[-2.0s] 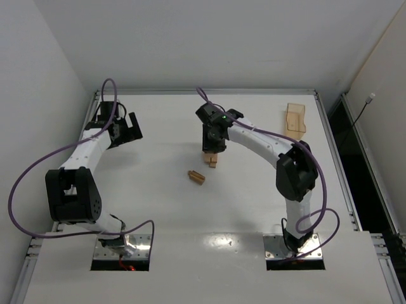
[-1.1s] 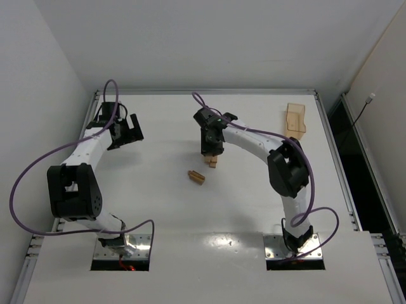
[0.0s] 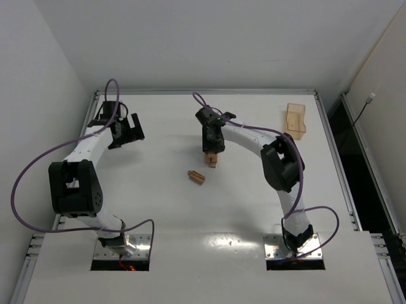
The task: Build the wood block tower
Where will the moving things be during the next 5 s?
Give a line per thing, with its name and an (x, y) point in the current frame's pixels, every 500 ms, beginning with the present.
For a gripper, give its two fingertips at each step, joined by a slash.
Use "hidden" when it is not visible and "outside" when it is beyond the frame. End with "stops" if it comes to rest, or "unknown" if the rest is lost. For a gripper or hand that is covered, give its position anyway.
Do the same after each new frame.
long grooved wooden block: (197, 177) (197, 177) (197, 177) (197, 177) (197, 178) (197, 178) (197, 179) (197, 179) (197, 179) (198, 177) (202, 162)
robot's left gripper: (124, 145)/(144, 138) (124, 144)/(144, 138) (174, 153)/(183, 168) (192, 169)/(189, 179) (198, 170)/(193, 181) (203, 171)/(199, 179) (203, 173)/(199, 180) (201, 176)/(198, 182) (201, 176)/(197, 182) (200, 178)/(198, 182) (207, 161)/(208, 165)
robot's right gripper: (208, 153)/(213, 153) (202, 154)/(220, 152) (240, 140)/(258, 127) (285, 131)/(306, 125) (289, 131)/(307, 130) (287, 130)/(305, 129) stops

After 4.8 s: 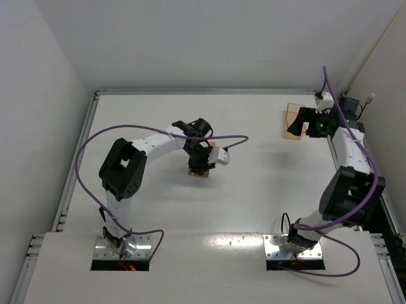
long grooved wooden block: (199, 174) (210, 139) (210, 140) (207, 145) (208, 143) (211, 143) (211, 145) stops
robot's left gripper: (204, 171)/(204, 175) (214, 131)/(218, 133) (209, 142)/(213, 142) (208, 144)/(212, 144) (208, 140)/(213, 140) (212, 141)/(216, 141) (212, 141)/(217, 141) (212, 142)/(217, 142) (212, 145)/(217, 145) (210, 145)/(220, 146) (210, 142)/(220, 143)
robot's right gripper: (288, 129)/(304, 130) (289, 128)/(303, 132) (290, 128)/(304, 134) (289, 130)/(303, 136) stops

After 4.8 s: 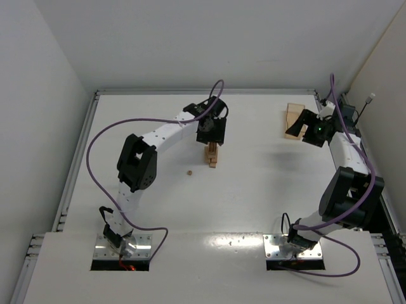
tiny wooden cube: (190, 172) (190, 172) (190, 172) (190, 172) (190, 172) (190, 172) (190, 173) hidden hidden (211, 145) (212, 145)
robot's left gripper: (211, 144)/(221, 145) (190, 132)/(194, 133) (181, 172)/(186, 177) (185, 173)/(189, 176) (190, 169)/(194, 171) (189, 169)/(193, 171) (190, 173)/(193, 175) (191, 173)/(192, 173) (203, 135)/(204, 136) (214, 143)/(215, 144) (214, 145)/(215, 145)

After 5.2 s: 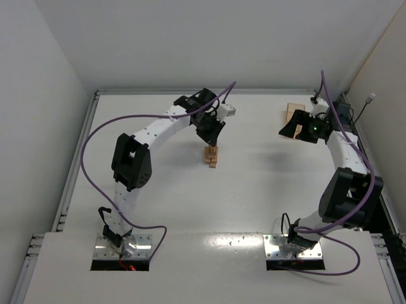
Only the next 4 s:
robot's left gripper: (215, 145)/(216, 146) (216, 147)/(216, 147) (215, 146)/(217, 148) (215, 145)/(217, 147) (215, 146)/(218, 148) (215, 145)/(218, 147) (212, 130)/(216, 133) (161, 130)/(181, 133) (130, 151)/(151, 150)
robot's right gripper: (280, 132)/(294, 135) (280, 132)/(294, 135) (280, 132)/(294, 135) (280, 132)/(294, 135) (280, 132)/(294, 135) (280, 132)/(294, 135) (280, 132)/(294, 135) (273, 135)/(289, 136) (269, 142)/(286, 140)

